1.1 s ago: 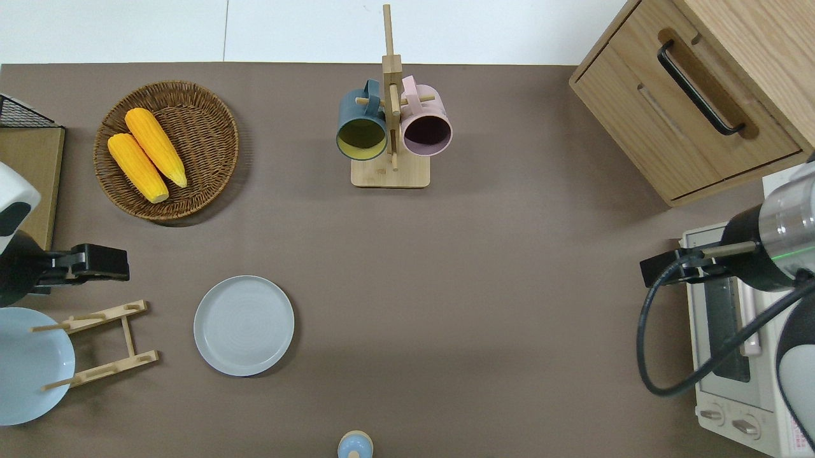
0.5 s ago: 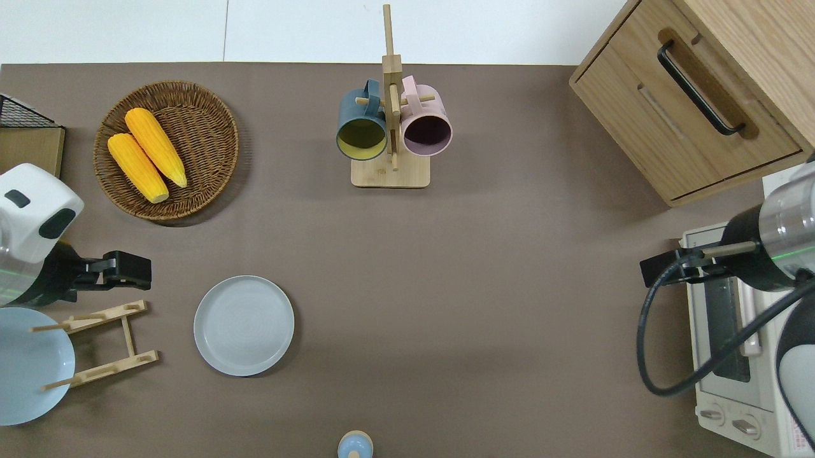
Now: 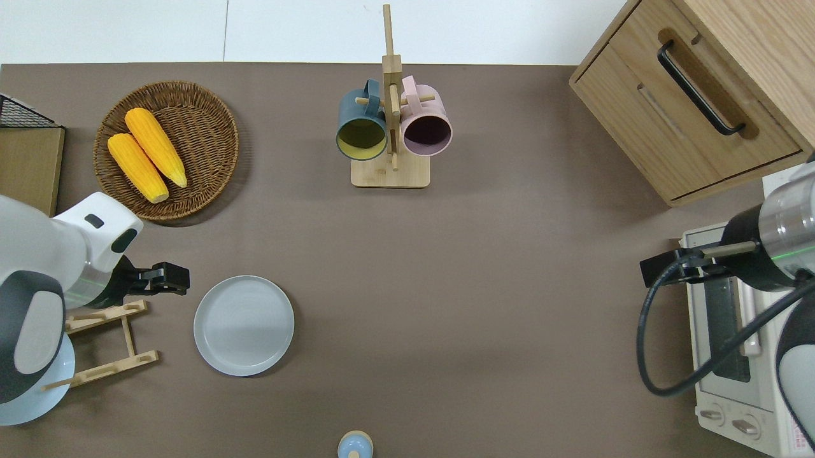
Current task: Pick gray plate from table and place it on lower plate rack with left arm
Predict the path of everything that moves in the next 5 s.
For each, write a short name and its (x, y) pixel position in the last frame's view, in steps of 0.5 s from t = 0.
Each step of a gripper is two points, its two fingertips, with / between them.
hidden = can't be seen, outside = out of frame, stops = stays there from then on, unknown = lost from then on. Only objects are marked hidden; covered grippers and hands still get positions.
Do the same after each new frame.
gray plate: (243, 326) (243, 326) (243, 326) (244, 324) (242, 318) (208, 298) (151, 308) (103, 333) (73, 356) (90, 346) (90, 346)
robot's left gripper: (182, 289)/(125, 300) (201, 304)/(150, 315) (211, 313)/(163, 324) (218, 321)/(175, 330) (203, 324)/(198, 325) (166, 303)/(165, 303) (98, 315)/(97, 315) (41, 337)/(39, 337) (14, 357)/(12, 358) (46, 350)/(33, 352) (102, 326)/(35, 340)

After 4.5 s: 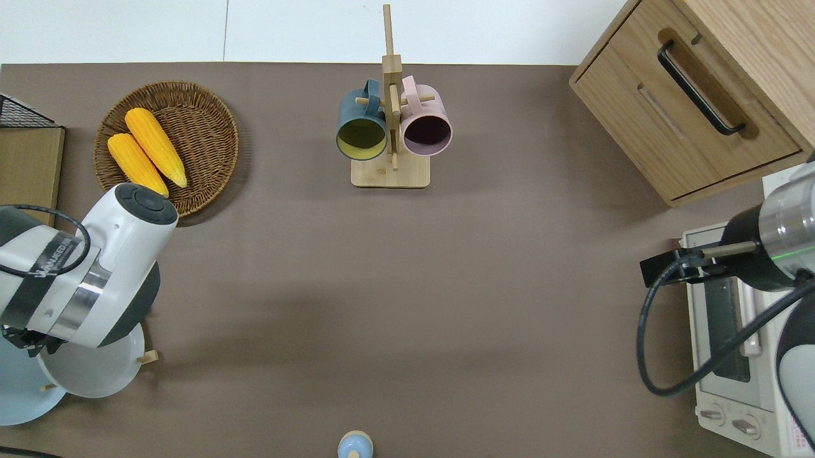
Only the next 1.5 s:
robot's left gripper: (42, 351)/(33, 353) (98, 328)/(34, 341) (145, 304)/(77, 326) (163, 276)/(91, 302)

